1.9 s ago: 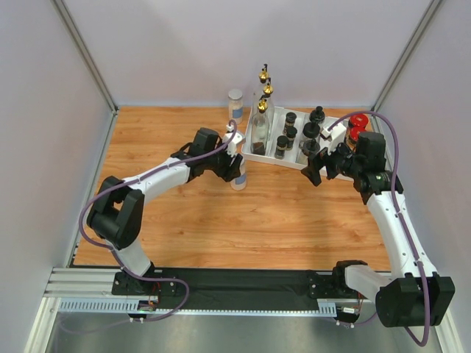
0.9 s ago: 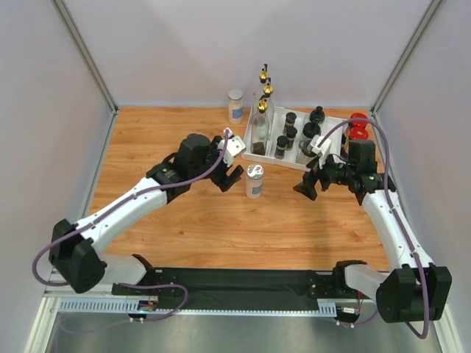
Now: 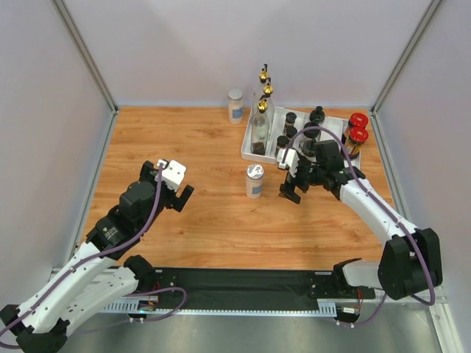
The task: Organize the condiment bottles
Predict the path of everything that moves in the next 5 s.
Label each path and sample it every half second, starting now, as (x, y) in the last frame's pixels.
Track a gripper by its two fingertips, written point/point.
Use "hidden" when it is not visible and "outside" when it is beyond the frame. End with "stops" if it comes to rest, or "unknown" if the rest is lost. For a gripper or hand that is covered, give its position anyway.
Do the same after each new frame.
silver-lidded jar with blue label: (255, 182) (255, 182) (255, 182) (279, 190) (311, 178) (320, 149) (330, 129) (336, 120) (334, 128) stops
robot's right gripper: (279, 194)/(286, 170) (254, 184)/(261, 161) (248, 181)/(253, 169) (273, 187)/(278, 174) (305, 173)/(314, 163) (318, 142)/(329, 133) (328, 118)/(341, 110) (334, 110)/(347, 105) (330, 118)/(343, 115) (328, 123)/(341, 119) (328, 120)/(350, 112)

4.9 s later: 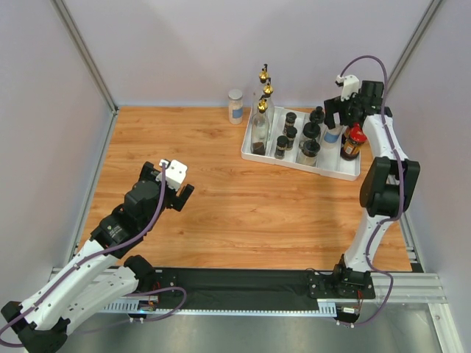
silver-lidded jar with blue label: (235, 107) (235, 107) (235, 107) (235, 107) (235, 107) (235, 107) (235, 107) (235, 107) (233, 110) (223, 124) (228, 154)
robot's left gripper: (158, 172)/(184, 186) (158, 171)/(184, 185) (162, 169)/(188, 182) (171, 151)/(197, 160) (189, 137)/(213, 145) (205, 124)/(227, 131) (218, 106)/(238, 111) (226, 100)/(244, 102) (229, 97)/(242, 98) (219, 111)/(233, 114) (221, 140)/(235, 147)
robot's right gripper: (327, 122)/(349, 114) (329, 125)/(353, 115) (317, 153)/(339, 141) (321, 158)/(343, 149) stops

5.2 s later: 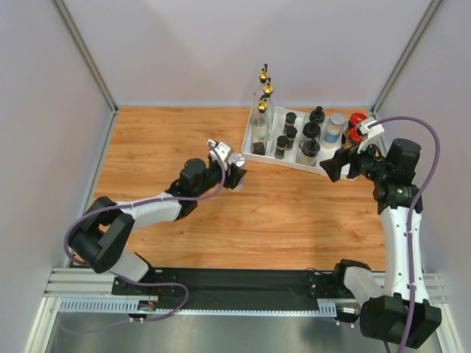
silver-lidded jar with blue label: (236, 172) (264, 205) (271, 208) (268, 208) (267, 208) (267, 208) (267, 208) (267, 208) (267, 208) (267, 208) (273, 202)
robot's left gripper: (234, 160)/(246, 170) (264, 193)/(273, 207) (271, 197)/(280, 212) (263, 192)/(277, 214) (255, 192)/(267, 217) (220, 181)/(238, 206) (169, 174)/(194, 189) (160, 181)/(185, 193) stops
robot's right gripper: (321, 162)/(344, 150) (320, 164)/(341, 152) (318, 164)/(340, 152) (318, 165)/(339, 152) (316, 166)/(336, 153) (308, 177)/(324, 161) (289, 194)/(299, 171) (274, 208)/(277, 181) (269, 211)/(269, 184) (266, 211)/(265, 187) (267, 208)/(266, 193)

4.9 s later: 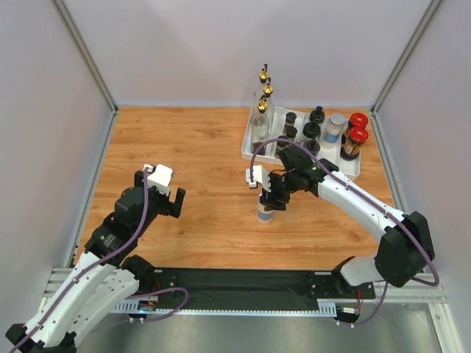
silver-lidded jar with blue label: (266, 207) (293, 186) (328, 155) (332, 147) stops
robot's left gripper: (157, 182)/(183, 193) (157, 182)/(183, 193) (157, 182)/(183, 193) (157, 182)/(183, 193) (157, 182)/(183, 193) (157, 183)/(183, 194) (157, 183)/(183, 194) (156, 181)/(182, 191) (151, 173)/(178, 181) stops
robot's right gripper: (265, 208)/(265, 193) (292, 184)/(298, 171) (327, 150)/(339, 140) (332, 141)/(344, 133) (327, 144)/(339, 137) (324, 147)/(344, 134) (337, 135)/(366, 125) (342, 154)/(372, 155) (349, 159)/(379, 166) (353, 161)/(383, 169) (356, 161)/(386, 170)

